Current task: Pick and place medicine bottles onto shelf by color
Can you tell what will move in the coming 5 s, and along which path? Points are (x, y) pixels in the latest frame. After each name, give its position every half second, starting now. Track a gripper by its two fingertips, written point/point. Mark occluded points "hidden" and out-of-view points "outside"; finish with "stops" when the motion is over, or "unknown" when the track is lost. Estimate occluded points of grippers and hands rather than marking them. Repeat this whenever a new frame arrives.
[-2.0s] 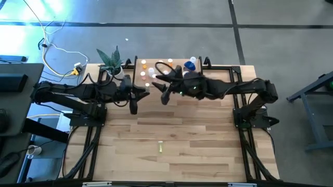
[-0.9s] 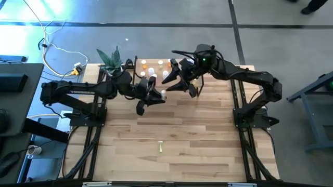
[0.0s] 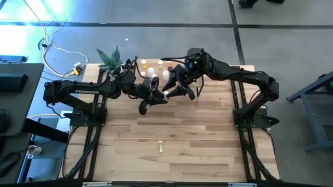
small brown vial with white cap: (166, 96) (166, 96) (166, 96) (165, 94) (166, 76) (171, 56) (174, 60) (176, 62) (185, 55) (185, 57) (181, 65)
robot's left gripper: (168, 100)/(168, 102) (168, 100)/(168, 102) (169, 100)/(168, 102) (169, 96)/(168, 101) (168, 84)/(168, 90) (160, 69)/(161, 75) (150, 56)/(152, 62) (149, 57)/(151, 63) (149, 57)/(151, 63) (147, 55)/(150, 60) (147, 54)/(150, 60)
robot's right gripper: (166, 96)/(163, 91) (166, 98)/(164, 95) (166, 97)/(164, 96) (164, 94)/(163, 92) (165, 75)/(165, 74) (171, 54)/(171, 53) (179, 51)/(180, 49) (174, 62)/(175, 61) (182, 54)/(183, 53) (197, 48)/(198, 46) (185, 60)/(186, 58)

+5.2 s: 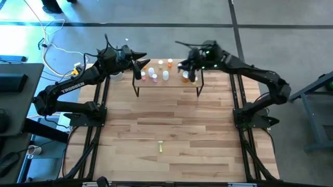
small brown vial with white cap: (180, 68) (173, 75) (174, 77) (172, 77) (171, 77) (172, 78) (173, 79) (174, 79) (175, 79) hidden hidden
robot's right gripper: (178, 67)/(179, 65) (171, 75)/(171, 73) (172, 76)/(173, 74) (171, 78)/(172, 76) (169, 74)/(170, 72) (169, 77)/(170, 75) (170, 79)/(171, 77) (170, 79)/(172, 77) (170, 80)/(172, 77) (171, 77)/(172, 74) (169, 73)/(171, 70)

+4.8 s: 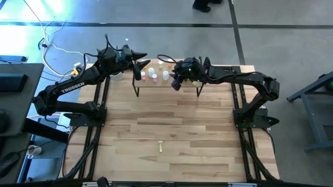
robot's left gripper: (147, 55)/(150, 60) (145, 60)/(147, 66) (141, 73)/(142, 79) (140, 98)/(140, 103) (128, 111)/(129, 117) stops
robot's right gripper: (170, 75)/(172, 72) (168, 79)/(170, 76) (170, 102)/(172, 100) (170, 123)/(174, 119) (152, 138)/(154, 134) (154, 148)/(158, 145) (159, 151)/(164, 148) (159, 150)/(164, 148) (158, 149)/(163, 148) (163, 149)/(168, 147) (164, 149)/(168, 145)

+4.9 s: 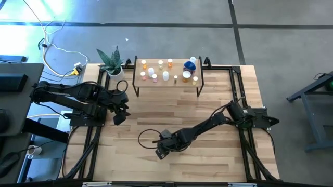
light green vial with white cap: hidden hidden hidden (155, 135) (148, 124) (146, 121) (146, 121) (146, 121) (146, 121) (146, 119) (143, 107)
robot's left gripper: (128, 109)/(130, 115) (128, 109)/(130, 115) (127, 113)/(129, 119) (129, 116)/(129, 122) (136, 118)/(134, 124) (145, 116)/(143, 123) (145, 118)/(143, 124) (145, 117)/(144, 123) (145, 120)/(144, 124) (145, 120)/(143, 123) (144, 107)/(143, 111)
robot's right gripper: (163, 149)/(168, 146) (167, 147)/(169, 145) (165, 144)/(167, 143) (157, 139)/(159, 137) (150, 130)/(151, 127) (147, 125)/(148, 123) (146, 126)/(147, 124) (146, 126)/(147, 124) (146, 127)/(148, 124) (145, 127)/(148, 122) (147, 120)/(151, 114)

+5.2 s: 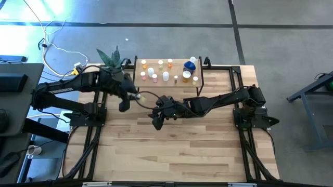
light green vial with white cap: (141, 99) (134, 73) (136, 68) hidden hidden hidden hidden hidden (138, 73) stops
robot's left gripper: (140, 96)/(140, 100) (133, 71)/(134, 76) (135, 65)/(137, 69) (138, 68)/(140, 71) (137, 71)/(139, 74) (137, 70)/(139, 74) (137, 69)/(139, 74) (136, 60)/(139, 65) (131, 62)/(133, 68) (122, 73)/(122, 79) (120, 91)/(120, 97)
robot's right gripper: (149, 115)/(152, 110) (150, 103)/(154, 98) (158, 83)/(162, 79) (169, 68)/(174, 65) (170, 67)/(175, 63) (170, 66)/(175, 62) (171, 67)/(176, 63) (171, 67)/(176, 63) (167, 69)/(172, 65) (161, 77)/(165, 73) (162, 83)/(166, 79)

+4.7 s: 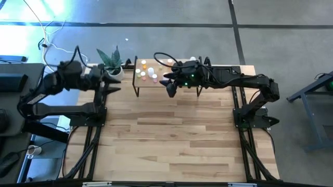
robot's left gripper: (122, 81)/(122, 87) (121, 95)/(120, 101) (127, 98)/(127, 103) (132, 98)/(132, 102) stops
robot's right gripper: (160, 81)/(163, 76) (167, 84)/(171, 79) (186, 80)/(190, 74) (207, 91)/(209, 86) (210, 100)/(211, 95) (209, 103)/(209, 99) stops

